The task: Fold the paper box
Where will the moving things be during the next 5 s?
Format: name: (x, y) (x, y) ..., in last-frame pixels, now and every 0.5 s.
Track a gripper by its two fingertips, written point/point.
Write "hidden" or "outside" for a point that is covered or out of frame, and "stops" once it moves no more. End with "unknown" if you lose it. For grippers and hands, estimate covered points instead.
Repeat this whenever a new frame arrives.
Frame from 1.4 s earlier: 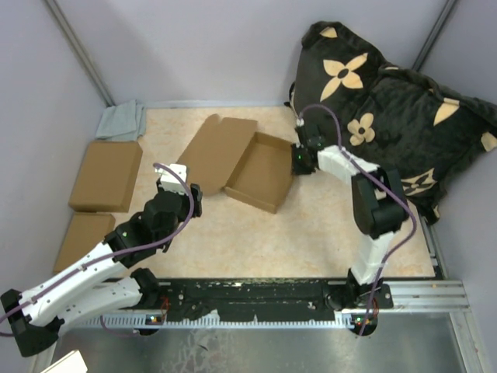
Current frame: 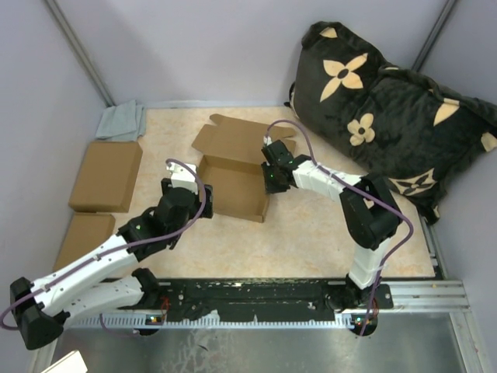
brown cardboard box with hinged lid: (239, 169) (242, 181) (245, 193) (248, 202) (248, 202) (248, 202) (247, 201) (242, 197) (244, 194) stops
robot's left gripper: (184, 192)/(210, 196) (188, 186)/(204, 184) (180, 187)/(196, 182) (188, 178)/(203, 172) (196, 175)/(207, 171) (208, 175)/(212, 174) (204, 170)/(204, 170) (198, 171)/(198, 171) stops
robot's right gripper: (267, 192)/(271, 192) (279, 202)/(280, 202) (288, 214)/(289, 214) (290, 217)/(291, 216) (290, 217)/(291, 217) (290, 217)/(290, 217) (282, 216)/(292, 214) (295, 174)/(309, 173) (286, 175)/(298, 172) (291, 165)/(308, 161) (287, 157)/(297, 154)

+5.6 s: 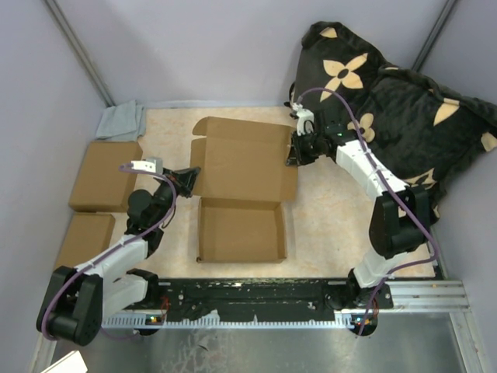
brown cardboard box with hinged lid: (243, 192) (249, 184) (249, 178) (248, 182) (246, 183) (243, 183) (242, 183) (242, 182) (244, 183) (247, 179) (246, 175)
robot's left gripper: (199, 167)/(199, 167) (194, 154)/(202, 156) (188, 134)/(199, 136) (190, 145)/(200, 148) (189, 141)/(201, 144) (189, 138)/(200, 141) (198, 144)/(200, 145) (200, 147)/(200, 147) (203, 148)/(203, 148) (206, 146)/(206, 146) (205, 144)/(205, 144)
robot's right gripper: (286, 164)/(286, 164) (290, 152)/(290, 152) (294, 152)/(294, 152) (293, 154)/(293, 154) (290, 157)/(290, 157) (288, 159)/(288, 159) (286, 159)/(287, 159) (285, 149)/(289, 147) (291, 165)/(293, 164) (290, 159)/(291, 159) (286, 154)/(287, 154)

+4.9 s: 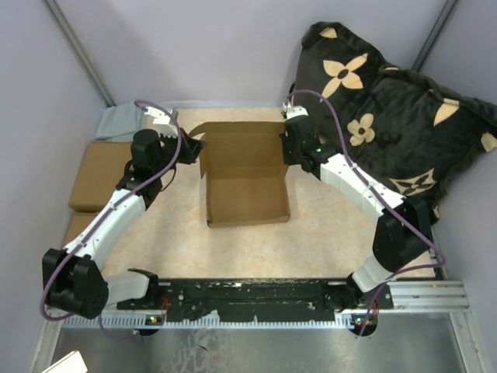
brown cardboard box with hinged lid: (245, 174) (250, 180) (251, 183) (253, 186) (252, 190) (251, 188) (250, 191) (249, 204) (250, 212) stops
robot's left gripper: (205, 143)/(205, 143) (206, 151)/(206, 151) (208, 149)/(208, 149) (210, 157)/(210, 157) (210, 165)/(210, 165) (209, 157)/(209, 157) (209, 160)/(213, 160) (204, 186)/(208, 186) (189, 206)/(196, 206) (183, 182)/(195, 182) (200, 205)/(215, 202)
robot's right gripper: (286, 155)/(287, 154) (288, 156)/(289, 156) (288, 160)/(289, 160) (288, 162)/(291, 161) (292, 170)/(293, 169) (292, 167)/(293, 167) (290, 166)/(292, 166) (288, 189)/(295, 188) (290, 226)/(308, 223) (298, 203)/(323, 203) (286, 194)/(312, 198)

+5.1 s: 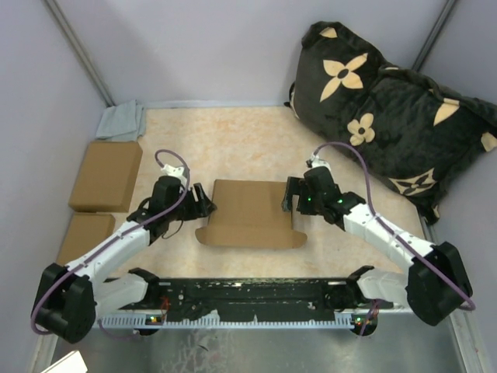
brown cardboard box with hinged lid: (251, 214) (249, 213) (249, 193) (250, 183) stops
robot's left gripper: (201, 209)/(216, 206) (209, 209)/(222, 207) (212, 185)/(225, 182) (202, 166)/(224, 161) (197, 206)/(211, 202) (195, 196)/(215, 193) (199, 201)/(219, 199) (205, 204)/(224, 202) (210, 205)/(227, 204) stops
robot's right gripper: (283, 204)/(308, 206) (274, 206)/(293, 207) (265, 178)/(285, 179) (272, 165)/(298, 166) (288, 209)/(313, 213) (281, 201)/(307, 203) (275, 204)/(301, 205) (267, 206)/(293, 204) (264, 209)/(290, 207) (265, 211)/(291, 209) (265, 212)/(290, 211)

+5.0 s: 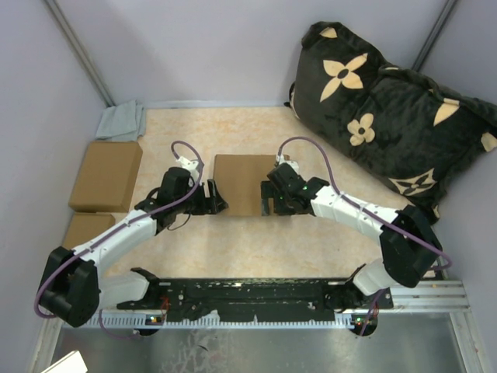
robot's left gripper: (211, 206)/(227, 205) (210, 207)/(227, 206) (210, 210)/(227, 208) (210, 212)/(227, 210) (212, 209)/(225, 207) (212, 209)/(226, 208) (201, 205)/(221, 202) (215, 169)/(233, 166) (229, 172)/(245, 169) (228, 171)/(245, 168) (221, 172)/(241, 169)
robot's right gripper: (264, 211)/(290, 210) (263, 206)/(289, 204) (263, 210)/(289, 208) (266, 213)/(290, 211) (266, 212)/(290, 209) (263, 211)/(287, 207) (272, 209)/(298, 209) (267, 218)/(287, 225) (267, 208)/(283, 215) (274, 194)/(290, 199) (278, 169)/(302, 176)

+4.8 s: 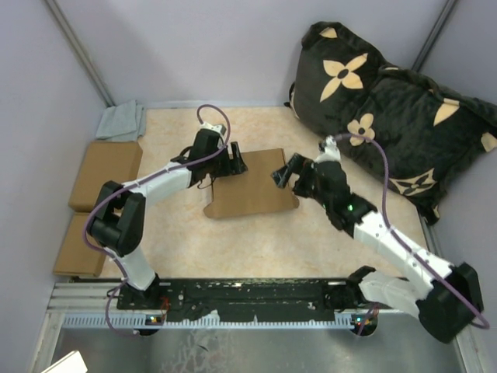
robot's left gripper: (227, 171)/(245, 168) (208, 187)/(228, 185) (207, 202)/(226, 200) (208, 210)/(226, 209) (213, 211)/(229, 210) (215, 214)/(231, 213) stops
robot's right gripper: (274, 173)/(296, 180) (281, 193)/(306, 194) (275, 197)/(300, 196) (272, 197)/(296, 195) (268, 198)/(291, 196) (270, 204)/(292, 201) (272, 207)/(294, 205) (272, 207)/(294, 205) (274, 210)/(295, 208) stops

